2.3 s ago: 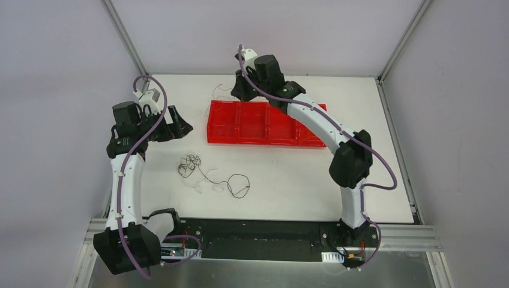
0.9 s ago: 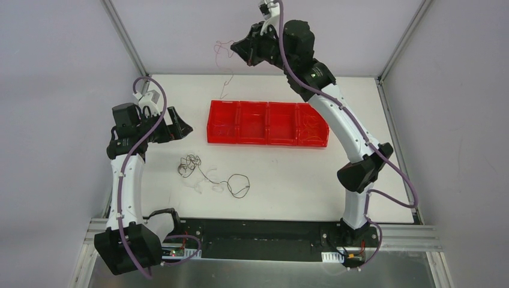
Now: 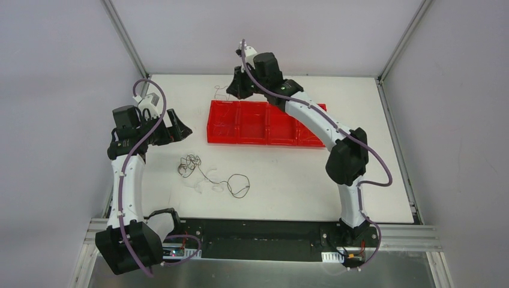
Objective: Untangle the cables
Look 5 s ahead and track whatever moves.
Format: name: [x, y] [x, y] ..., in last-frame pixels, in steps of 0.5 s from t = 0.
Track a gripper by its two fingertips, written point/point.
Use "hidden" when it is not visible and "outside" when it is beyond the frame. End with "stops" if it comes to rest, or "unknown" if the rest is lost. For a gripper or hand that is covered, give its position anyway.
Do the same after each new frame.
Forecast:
thin pink cable: [223, 103] [223, 123] stops
thin dark cable: [189, 165] [189, 165] [189, 165] [189, 165] [189, 164] [189, 163] [197, 126] [171, 92] [143, 84] [123, 94] [114, 105]
thin white cable: [201, 181] [201, 181] [201, 181] [201, 181] [201, 181] [200, 181] [253, 171] [237, 146] [240, 147] [242, 150] [251, 162]
thin dark cable: [224, 181] [224, 181] [224, 181] [224, 181] [226, 180] [228, 179] [283, 177] [303, 176] [309, 181] [320, 188] [325, 189]
robot's left gripper: [172, 133]/[190, 130] [172, 134]/[190, 130] [173, 140]/[191, 137] [179, 159]/[191, 159] [186, 159]/[191, 157] [190, 154]/[191, 154] [173, 103]/[173, 103] [123, 52]/[124, 52] [96, 48]/[97, 48] [67, 60]/[67, 59] [55, 75]/[56, 75]
robot's right gripper: [227, 91]/[227, 91] [227, 124]/[227, 124] [220, 126]/[232, 119] [239, 163]/[248, 152] [224, 186]/[232, 173] [224, 178]/[224, 177] [288, 178]/[288, 178] [311, 181]/[311, 181] [319, 184]/[319, 184] [326, 187]/[326, 187] [330, 191]/[330, 191]

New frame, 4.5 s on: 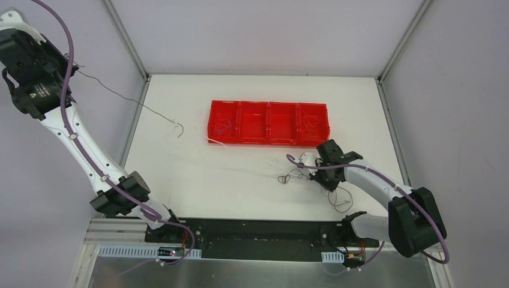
thin dark cable: [122, 95] [114, 106] [92, 111] [159, 93] [220, 79] [243, 88] [246, 93] [248, 98] [251, 115] [253, 124] [254, 124]
thin white cable: [243, 151] [251, 163] [259, 167] [261, 168] stops
thin dark cable: [321, 188] [325, 189] [334, 191] [327, 187] [321, 183] [320, 182] stops
robot's left gripper: [65, 61]/[66, 60] [56, 76]/[56, 76] [50, 81]/[51, 81] [124, 72]/[125, 72] [219, 69]/[219, 69] [239, 81]/[240, 81] [242, 79]/[242, 79] [245, 84]/[245, 84] [251, 103]/[252, 103] [241, 116]/[251, 125] [260, 156]/[262, 168]
robot's right gripper: [326, 188]/[326, 188] [331, 191]/[331, 191] [339, 192]/[339, 192] [328, 183]/[328, 183] [318, 180]/[318, 180] [316, 180]/[316, 180] stops

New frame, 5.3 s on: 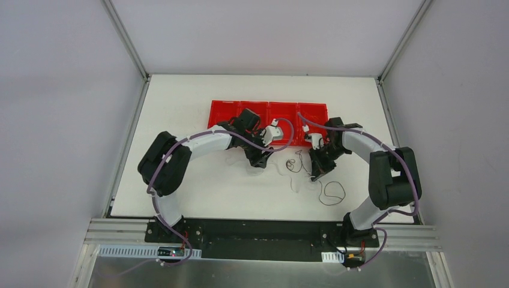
thin white cable: [266, 169] [268, 169] [257, 168] [228, 136] [248, 122] [266, 102] [281, 102] [281, 120] [282, 126] stops
thin dark cable: [319, 178] [319, 178] [320, 177] [320, 177] [320, 177] [320, 177] [320, 177] [320, 177] [320, 177] [320, 177] [308, 167]
robot's left gripper: [262, 155]/[266, 166] [267, 157]/[270, 164] [253, 156]/[253, 157] [229, 113]/[230, 113] [238, 83]/[238, 83] [269, 64]/[270, 65] [284, 67]/[284, 67] [281, 90]/[282, 91] [272, 97]/[287, 105] [229, 86]/[249, 92] [204, 98]/[225, 103]
robot's right gripper: [313, 179]/[313, 179] [312, 177]/[312, 177] [318, 179]/[320, 178] [321, 180]/[325, 179] [315, 167]/[325, 164] [317, 160]/[332, 158] [320, 157]/[334, 157] [321, 157]/[336, 158] [327, 168]/[341, 167] [322, 185]/[334, 179] [316, 179]/[316, 179]

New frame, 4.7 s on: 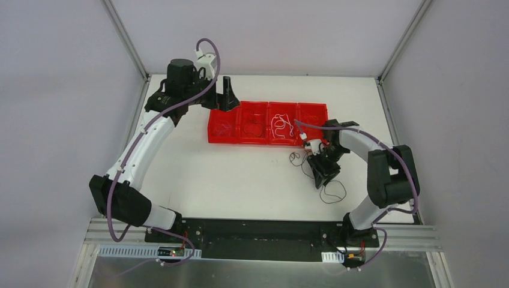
thin dark cable: [320, 177] [298, 159] [290, 162] [280, 169] [274, 171] [272, 170] [272, 172] [269, 174] [269, 160] [266, 139] [256, 120]
robot's left gripper: [219, 97]/[239, 102] [211, 105]/[228, 112] [231, 117]/[242, 129] [229, 138]/[239, 138] [218, 137]/[228, 135] [216, 137]/[227, 136] [215, 137]/[226, 136] [215, 140]/[226, 139] [213, 142]/[225, 141] [218, 126]/[228, 131] [221, 115]/[232, 122]
robot's right gripper: [318, 187]/[323, 184] [308, 153]/[308, 153] [302, 147]/[302, 147] [283, 165]/[283, 165] [259, 171]/[267, 165] [271, 175]/[287, 162] [269, 170]/[289, 163] [253, 175]/[271, 168] [266, 166]/[266, 166] [258, 139]/[258, 139] [248, 117]/[248, 117]

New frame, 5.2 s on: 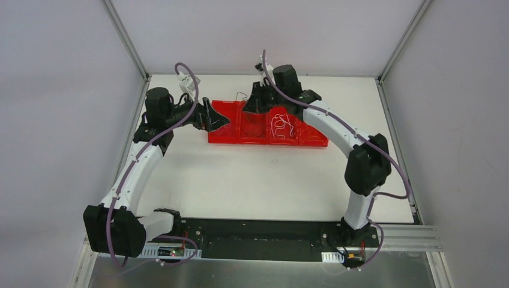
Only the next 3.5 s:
thin dark cable: [251, 113] [255, 118] [255, 123] stops
robot's left gripper: [217, 113]/[229, 118] [210, 111]/[225, 114] [210, 112]/[225, 115] [210, 114]/[225, 117] [208, 116]/[224, 117] [195, 120]/[215, 118] [181, 143]/[204, 143] [174, 155]/[198, 157]
robot's right gripper: [244, 109]/[244, 109] [254, 107]/[254, 107] [253, 113]/[253, 113] [250, 112]/[257, 115] [243, 107]/[264, 112] [274, 90]/[298, 89] [332, 142]/[357, 145] [335, 152]/[359, 157]

